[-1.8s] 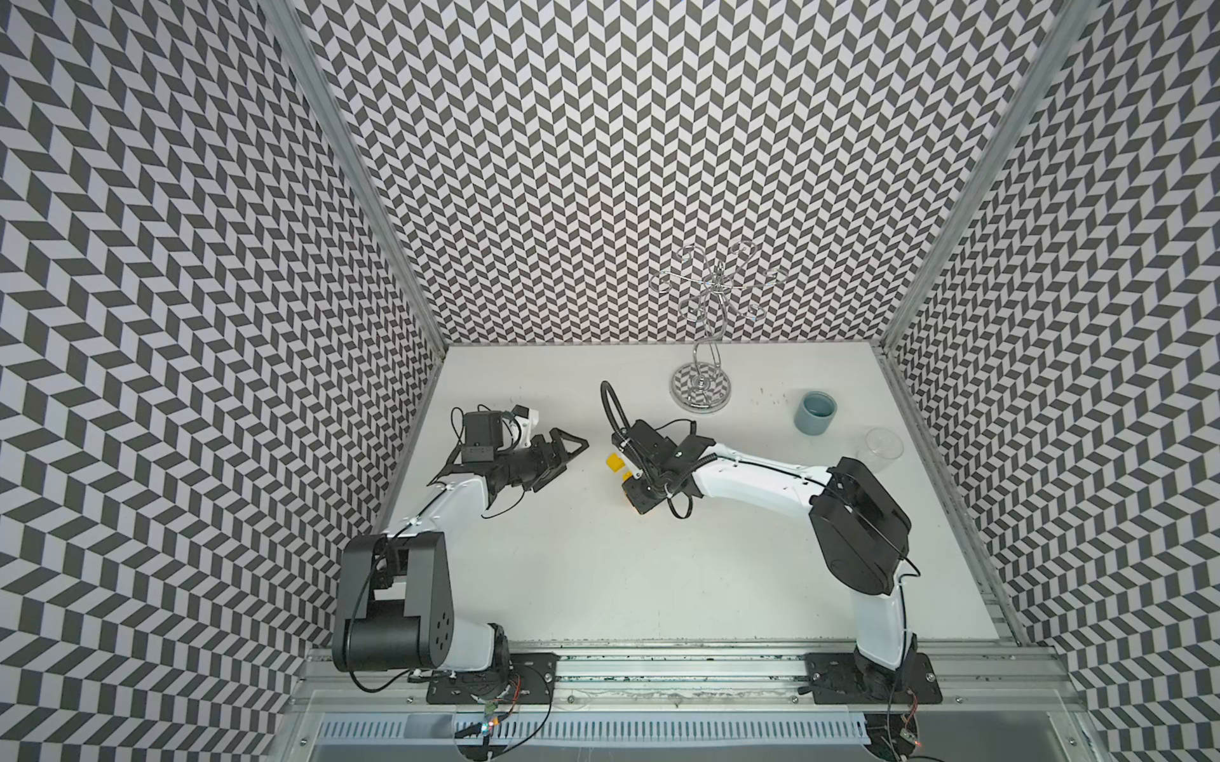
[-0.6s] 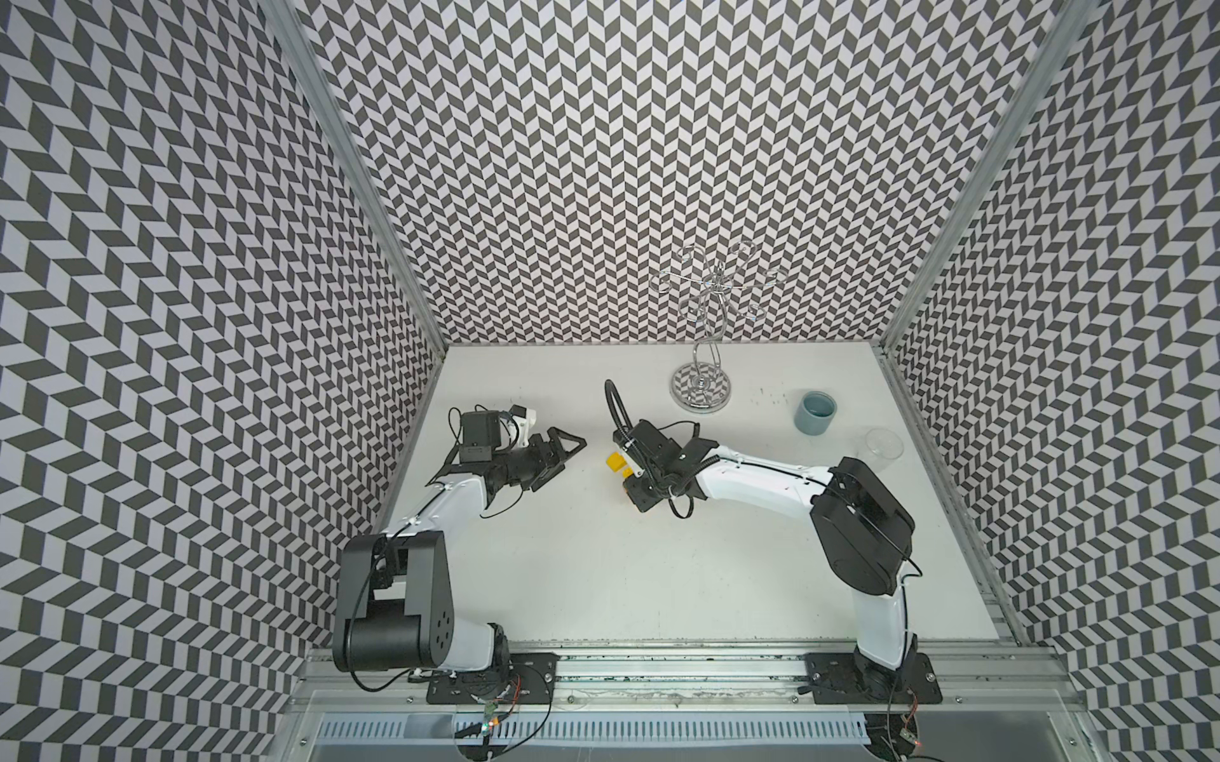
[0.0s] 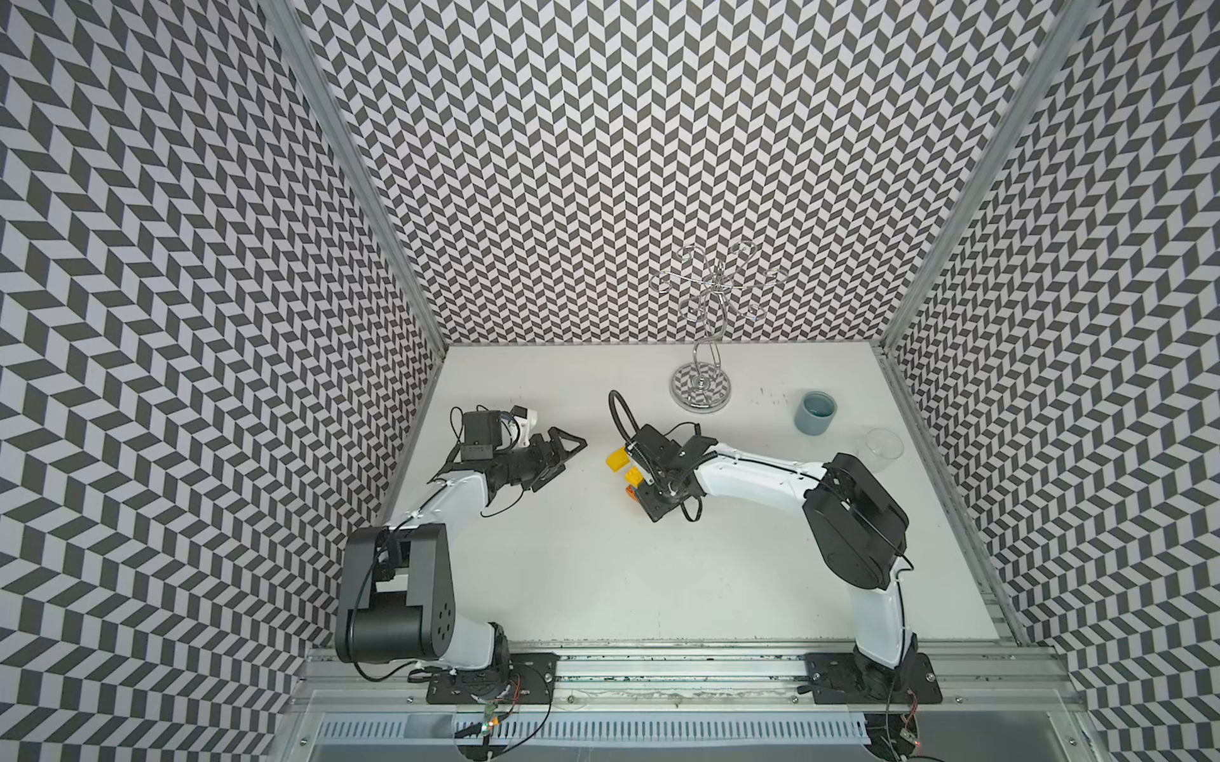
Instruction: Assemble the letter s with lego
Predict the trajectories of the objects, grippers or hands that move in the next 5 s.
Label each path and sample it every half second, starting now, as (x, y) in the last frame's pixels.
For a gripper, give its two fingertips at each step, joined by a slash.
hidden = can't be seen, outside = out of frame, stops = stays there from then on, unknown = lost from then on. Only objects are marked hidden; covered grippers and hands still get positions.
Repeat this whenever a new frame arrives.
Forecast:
left gripper: (587, 444)/(566, 467) (595, 436)/(572, 459) (615, 429)/(590, 451) (619, 437)/(610, 456) (629, 448)/(621, 461) (633, 448)/(623, 458) (623, 441)/(609, 447) (618, 452)/(597, 451) (617, 463)/(593, 457) stops
right gripper: (637, 491)/(650, 478) (661, 446)/(679, 463) (659, 444)/(679, 455) (669, 442)/(690, 450) (673, 445)/(694, 453) (673, 448)/(694, 455) (673, 449)/(694, 456) (676, 453)/(697, 460) (680, 457)/(701, 465) (684, 461)/(705, 468) (688, 466)/(711, 478)

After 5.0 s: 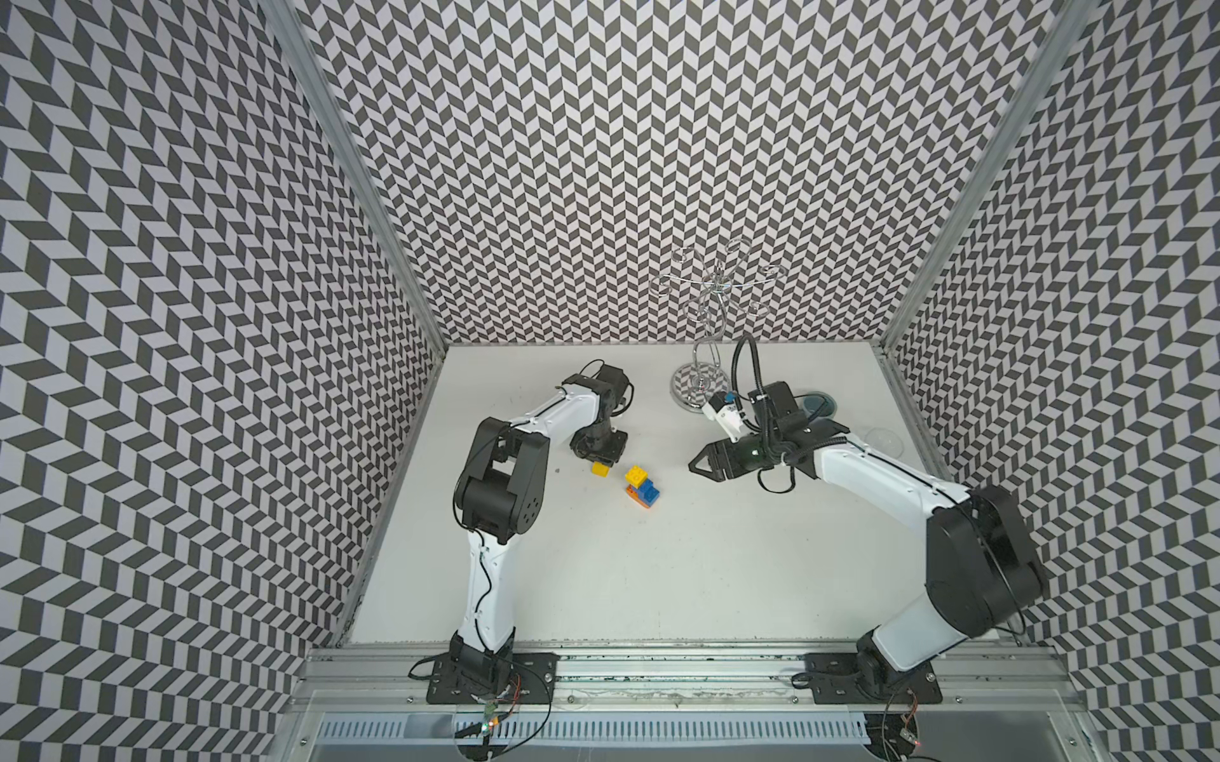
long yellow lego brick: (604, 463) hidden (593, 440) (593, 445) stops
left gripper: (614, 465)/(593, 459) (599, 432)/(591, 451) (599, 439)/(589, 459) (599, 444)/(588, 464) stops
right gripper: (688, 467)/(711, 478) (673, 551)/(686, 522) (654, 530)/(671, 502) (639, 511)/(654, 484) (629, 505)/(644, 476) (625, 506)/(639, 476) stops

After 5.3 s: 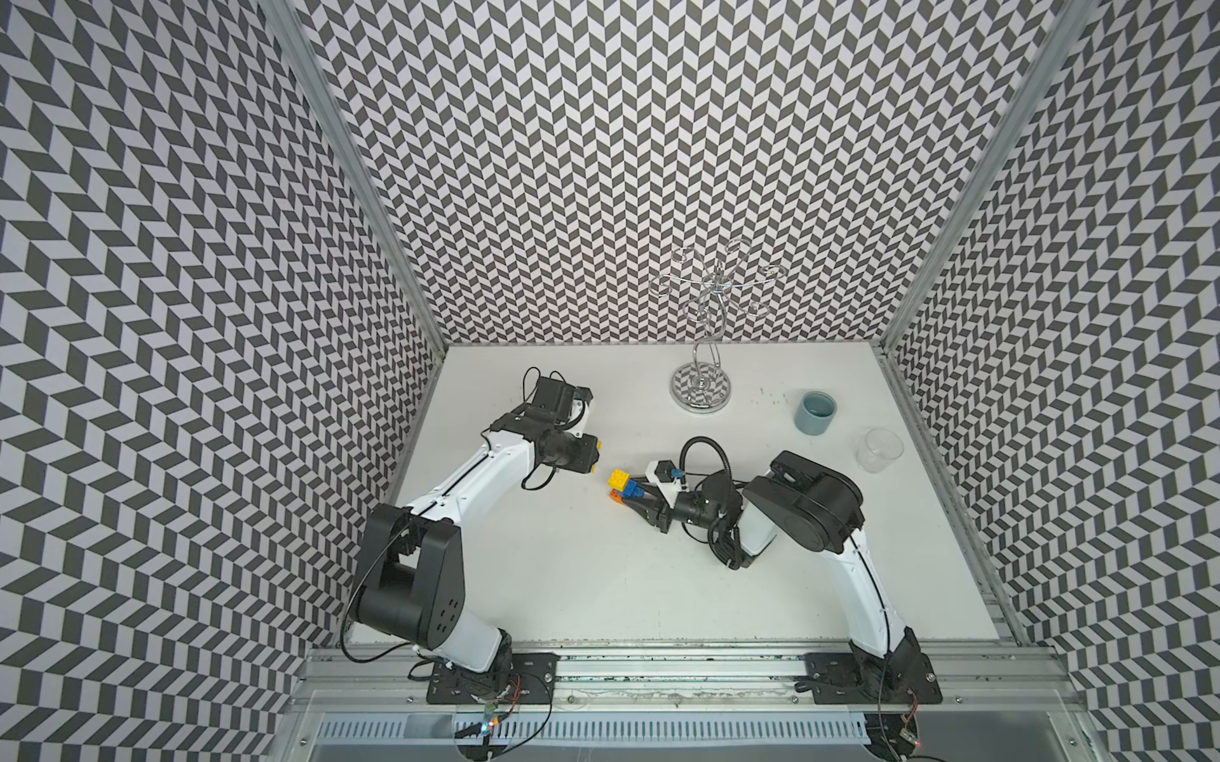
long yellow lego brick: (589, 451) (593, 453) (631, 473) (653, 493) (658, 503) (658, 505) (660, 509) stops
orange, blue and yellow lego stack: (625, 488) (631, 495) (652, 520) (658, 524) stops
left gripper: (597, 453)/(585, 472) (600, 455)/(589, 474) (634, 473)/(621, 492) (648, 487)/(653, 506) (652, 498)/(658, 517) (654, 499)/(658, 518) (656, 502)/(660, 521) stops
right gripper: (621, 499)/(635, 484) (629, 507)/(640, 490) (654, 531)/(661, 514) (660, 533)/(665, 518) stops

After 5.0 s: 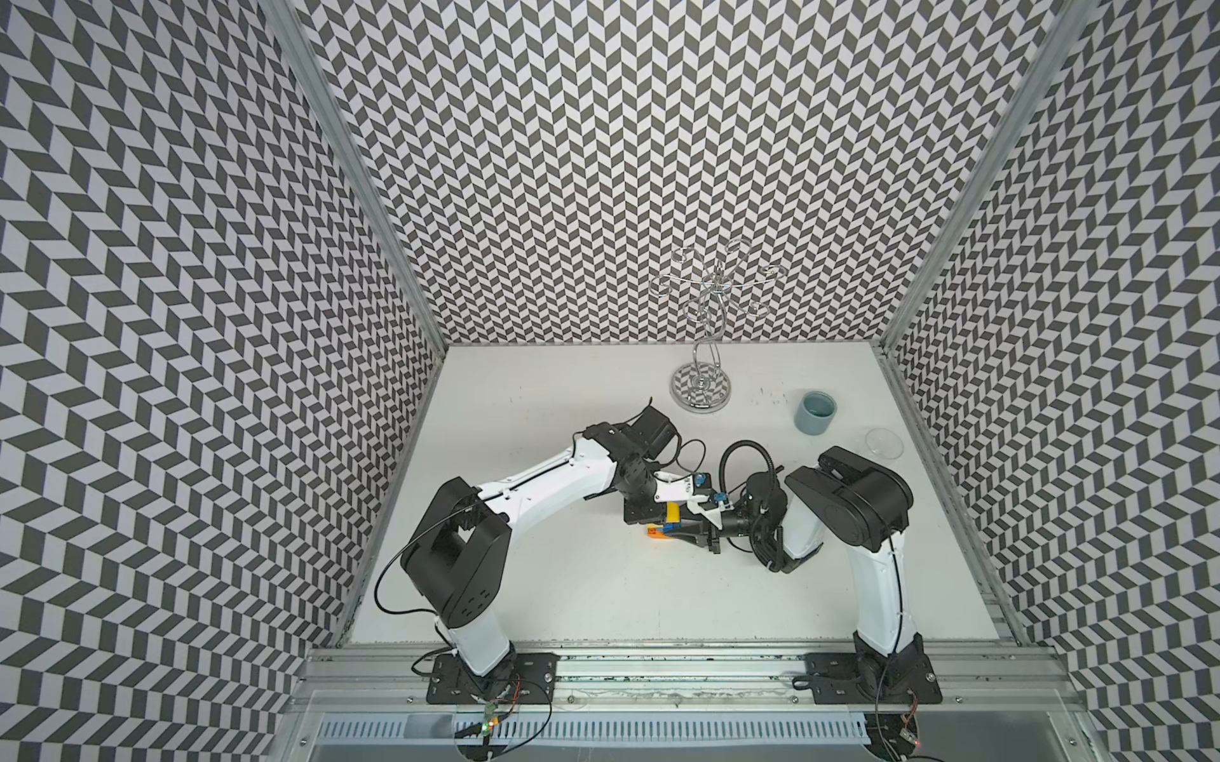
long yellow lego brick: (665, 512) (669, 511) (671, 511) (673, 512) (672, 513) (668, 514) (663, 511) (663, 511) (660, 498) (656, 482) (652, 467)
orange, blue and yellow lego stack: (663, 526) (665, 526) (665, 526) (665, 526) (665, 526) hidden (661, 526) (661, 526) (658, 516) (654, 504) (650, 491)
left gripper: (665, 503)/(665, 522) (670, 503)/(670, 520) (676, 503)/(676, 520) (681, 505)/(681, 522) (680, 504)/(680, 527) (674, 497)/(675, 536) (650, 486)/(660, 520) (634, 476)/(650, 499) (629, 466)/(635, 490) (627, 456)/(619, 484) (625, 446)/(602, 478)
right gripper: (663, 535)/(669, 520) (665, 533)/(671, 520) (665, 533)/(671, 520) (665, 533)/(671, 520) (665, 534)/(671, 520) (663, 536)/(669, 520) (661, 537)/(667, 522) (663, 539)/(669, 524) (661, 529)/(667, 514) (657, 517)/(665, 501) (654, 505)/(663, 488)

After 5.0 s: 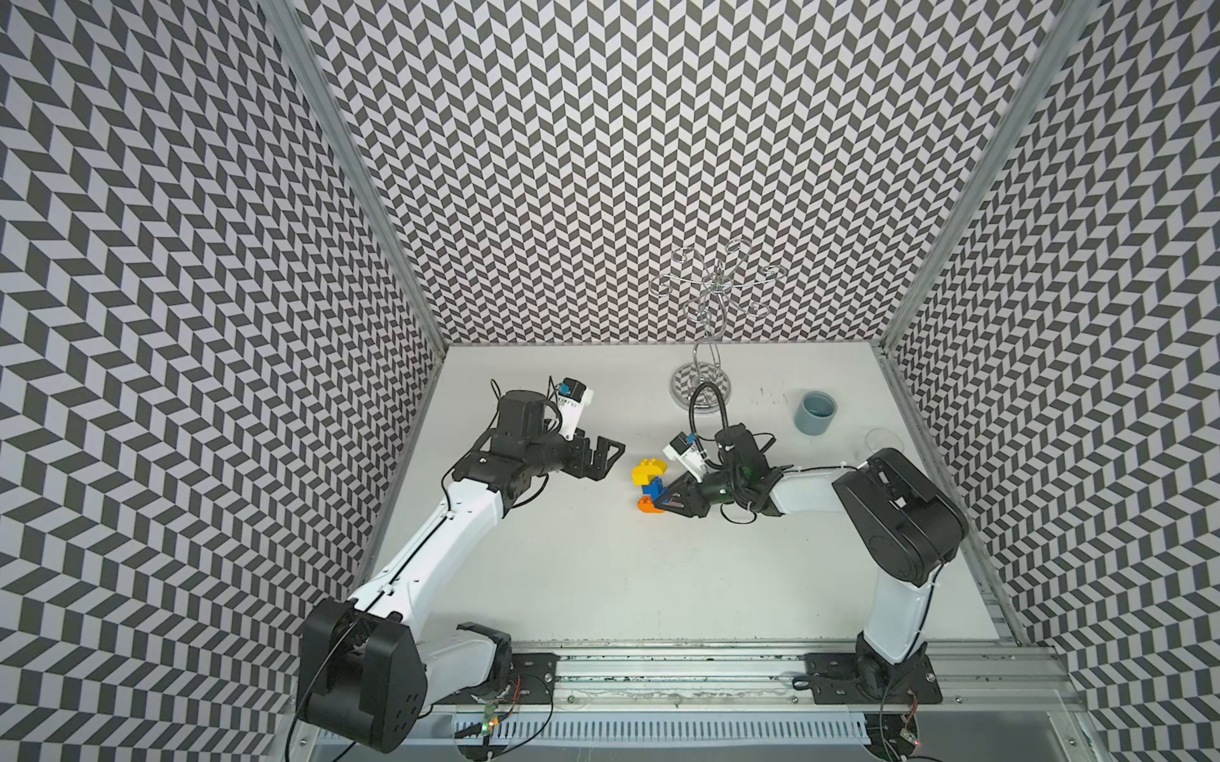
left gripper: (625, 446)/(602, 478) (621, 440)/(600, 473) (620, 439)/(598, 473) (619, 444)/(596, 477) (617, 446)/(594, 478) (616, 448)/(593, 480) (610, 446)/(589, 481) (604, 445)/(584, 482) (567, 442)/(561, 480) (535, 442)/(541, 483) (543, 441)/(547, 486)
right gripper: (654, 505)/(663, 488) (656, 512)/(665, 497) (656, 516)/(666, 501) (656, 516)/(667, 501) (658, 514)/(669, 499) (657, 512)/(672, 494) (662, 502)/(674, 485) (671, 492)/(676, 478) (726, 478)/(722, 455) (785, 474)/(774, 437) (789, 484)/(782, 442)

